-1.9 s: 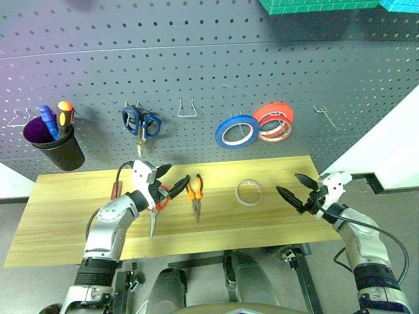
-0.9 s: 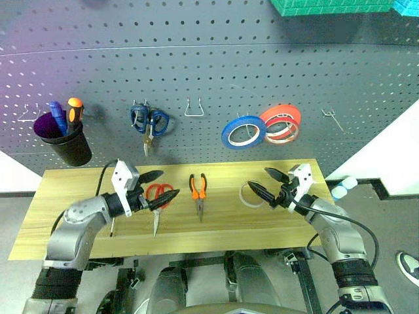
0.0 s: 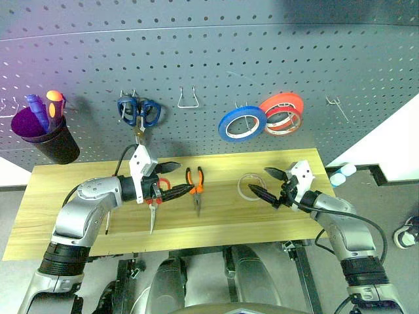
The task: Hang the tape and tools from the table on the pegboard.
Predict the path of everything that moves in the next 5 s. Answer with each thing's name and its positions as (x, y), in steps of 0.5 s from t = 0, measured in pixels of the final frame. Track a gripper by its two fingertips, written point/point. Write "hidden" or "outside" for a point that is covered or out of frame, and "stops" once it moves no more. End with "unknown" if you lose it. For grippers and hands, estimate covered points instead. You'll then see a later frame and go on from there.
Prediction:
white tape roll: (251, 187) (254, 180) (257, 179) (257, 179) (259, 179) (265, 175) (289, 171) (311, 169) (346, 160) (361, 141) (369, 127)
orange and black pliers: (196, 189) (196, 181) (198, 179) (198, 179) (198, 179) (199, 179) (198, 179) (198, 179) (195, 181) stops
left gripper: (182, 165)/(195, 186) (181, 166)/(196, 186) (181, 166)/(196, 186) (180, 165)/(196, 185) (179, 166)/(195, 186) (177, 169)/(189, 195) (166, 159)/(180, 187) (168, 154)/(181, 182) (170, 153)/(183, 180) (173, 153)/(186, 180) (174, 151)/(187, 178)
right gripper: (248, 184)/(264, 168) (240, 191)/(255, 171) (241, 200)/(253, 178) (246, 203)/(254, 182) (250, 195)/(254, 186) (255, 186)/(257, 182) (276, 178)/(282, 175) (298, 172)/(306, 171) (330, 160)/(340, 160) (347, 140)/(358, 141) (354, 125)/(366, 127)

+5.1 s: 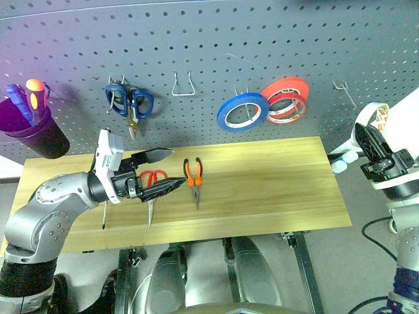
white tape roll: (370, 125) (354, 120) (339, 103) (336, 101) (337, 101) (340, 102) (344, 103) (346, 103) (346, 102) (349, 101) (351, 101)
left gripper: (174, 151)/(187, 178) (174, 150)/(188, 176) (175, 150)/(189, 177) (176, 150)/(189, 177) (167, 154)/(181, 180) (146, 164)/(162, 189) (126, 173)/(143, 198) (118, 171)/(136, 198) (122, 165)/(142, 191) (131, 160)/(152, 186) (130, 160)/(152, 187)
right gripper: (355, 123)/(367, 124) (339, 118)/(350, 119) (323, 120)/(335, 117) (302, 141)/(321, 132) (274, 165)/(291, 153) (241, 173)/(258, 161) (209, 183)/(227, 172) (202, 179)/(223, 169) (196, 174)/(213, 164) (185, 175)/(202, 162) (187, 177)/(202, 166)

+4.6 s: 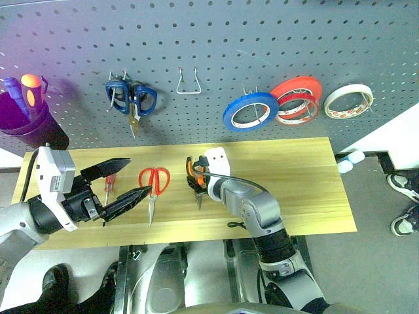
white tape roll: (349, 101) (351, 101) (354, 101) (359, 100) (365, 99) (368, 99) stops
orange and black pliers: (196, 180) (197, 180) (198, 179) (198, 178) (198, 177) (194, 173) stops
left gripper: (132, 160)/(153, 186) (130, 160)/(152, 187) (128, 161)/(152, 188) (124, 164)/(148, 191) (120, 167)/(145, 194) (118, 169)/(143, 195) (119, 166)/(144, 193) (121, 161)/(146, 189) (122, 158)/(147, 185) stops
right gripper: (187, 177)/(202, 164) (188, 178)/(202, 166) (189, 179)/(203, 168) (189, 178)/(203, 169) (189, 178)/(203, 171) (187, 180)/(202, 173) (193, 178)/(203, 171) (199, 174)/(204, 165) (191, 169)/(200, 157) (178, 170)/(197, 156) (174, 181)/(197, 165)

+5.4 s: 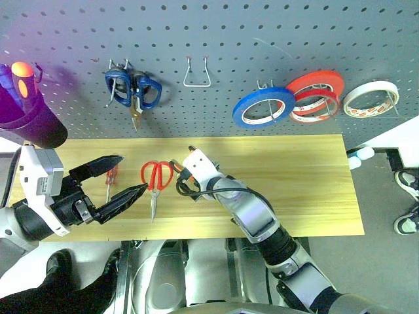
white tape roll: (371, 99) (371, 99) (371, 99) (371, 99) (371, 99) (372, 100) (379, 103) (376, 101) (370, 98) (367, 97) (365, 97)
orange and black pliers: (192, 172) (192, 172) (192, 172) (192, 172) (192, 171) (191, 173) (223, 170) (231, 178) (234, 183) (228, 167) (223, 164)
left gripper: (124, 157)/(149, 184) (124, 157)/(149, 184) (124, 157)/(149, 184) (124, 159)/(148, 186) (123, 161)/(148, 188) (122, 160)/(147, 187) (124, 159)/(149, 185) (128, 153)/(151, 179) (133, 149)/(155, 174) (137, 147)/(157, 171) (134, 150)/(153, 173)
right gripper: (179, 184)/(202, 167) (183, 182)/(202, 168) (185, 183)/(204, 169) (186, 181)/(202, 170) (188, 178)/(200, 169) (187, 179)/(199, 170) (219, 177)/(231, 169) (226, 183)/(239, 175) (227, 186)/(241, 177) (220, 173)/(234, 163) (213, 171)/(229, 158)

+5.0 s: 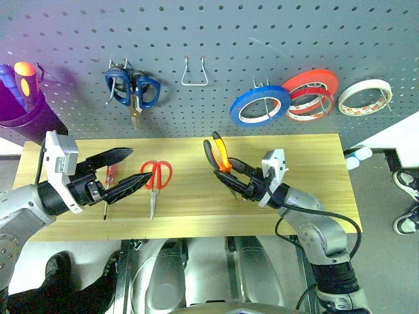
white tape roll: (365, 97) (356, 103) (347, 111) (339, 114) stops
orange and black pliers: (223, 164) (220, 143) (222, 102) (221, 68) (213, 48) (205, 46) (201, 40) (201, 46) (201, 59) (202, 69) (200, 77)
left gripper: (134, 150)/(153, 173) (135, 137)/(155, 161) (138, 132)/(158, 156) (141, 132)/(161, 155) (141, 134)/(162, 157) (142, 135)/(164, 158) (141, 137)/(162, 159) (140, 135)/(162, 158) (136, 134)/(159, 157) (131, 134)/(157, 156) (128, 132)/(158, 155)
right gripper: (213, 171)/(229, 158) (211, 154)/(227, 139) (212, 113)/(229, 101) (208, 79)/(227, 69) (200, 58)/(222, 52) (190, 54)/(213, 49) (185, 47)/(211, 43) (185, 52)/(212, 46) (187, 67)/(212, 58) (188, 77)/(212, 68) (188, 86)/(211, 77)

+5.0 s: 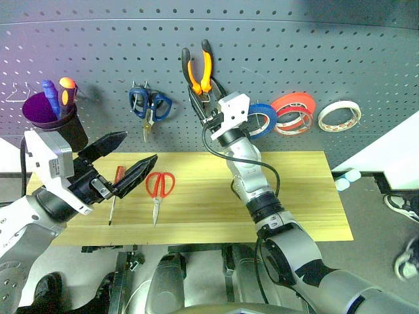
white tape roll: (339, 116) (339, 116) (340, 116) (341, 116) (342, 116) (342, 117) (335, 113) (336, 113) (340, 111) (338, 111) (338, 107)
orange and black pliers: (200, 77) (200, 84) (200, 85) (200, 84) (199, 84) (200, 84) (191, 85) (192, 84) (193, 82) (192, 81) (189, 79)
left gripper: (128, 132)/(158, 155) (134, 133)/(163, 155) (136, 136)/(164, 157) (137, 134)/(164, 156) (138, 136)/(164, 158) (132, 139)/(156, 162) (149, 155)/(172, 169) (140, 185)/(166, 189) (133, 197)/(160, 200) (136, 209)/(162, 210) (138, 208)/(162, 209)
right gripper: (188, 86)/(211, 77) (178, 96)/(212, 83) (180, 91)/(218, 76) (188, 80)/(228, 63) (196, 64)/(240, 43) (230, 94)/(251, 75) (258, 174)/(258, 133) (259, 196)/(251, 152) (264, 200)/(255, 156) (263, 192)/(255, 150) (259, 188)/(255, 147)

